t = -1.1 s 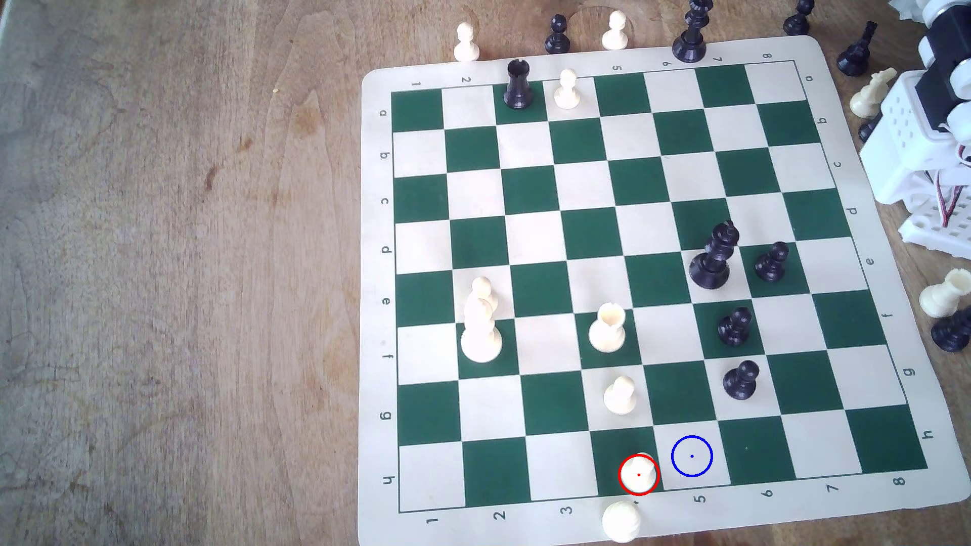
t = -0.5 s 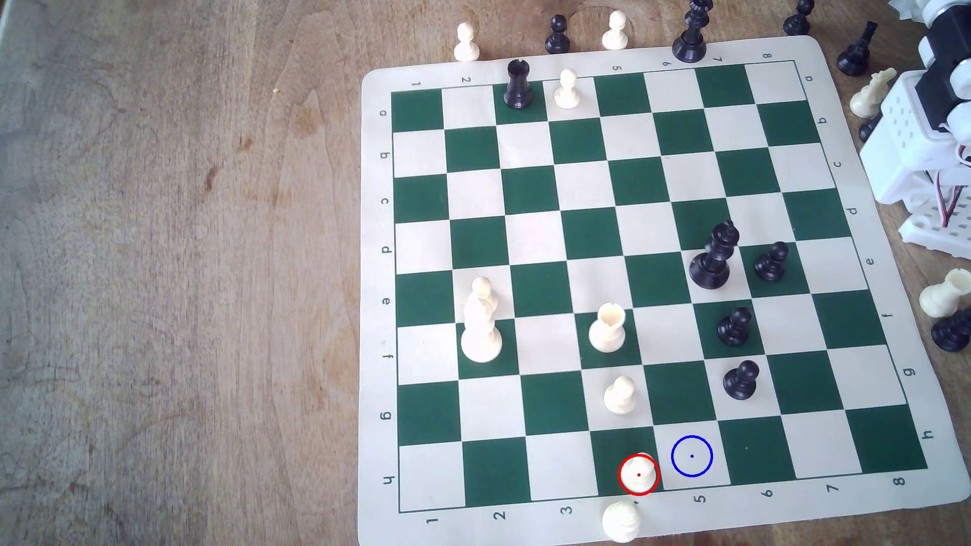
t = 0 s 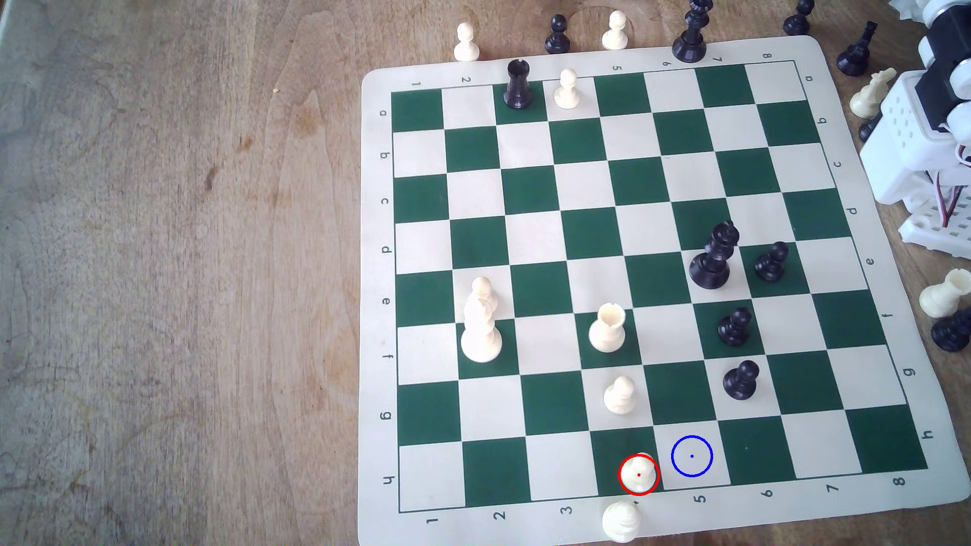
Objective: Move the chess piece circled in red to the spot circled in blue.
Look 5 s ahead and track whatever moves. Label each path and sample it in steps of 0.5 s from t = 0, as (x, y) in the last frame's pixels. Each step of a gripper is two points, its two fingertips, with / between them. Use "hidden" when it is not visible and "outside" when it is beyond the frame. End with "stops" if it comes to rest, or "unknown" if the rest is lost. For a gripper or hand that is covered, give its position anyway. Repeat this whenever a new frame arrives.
white pawn: (639, 473) (639, 473) (639, 473) (639, 473) (639, 473) (639, 473) (639, 473) (639, 473) (639, 473) (640, 473) (664, 461)
gripper: outside outside (743, 264)/(743, 264) (686, 404)/(685, 403) (678, 459)/(660, 441) (671, 463)/(653, 443) (642, 452)/(627, 433) (659, 473)/(642, 454) (657, 475)/(640, 456) (657, 473)/(650, 465) (671, 462)/(663, 452)

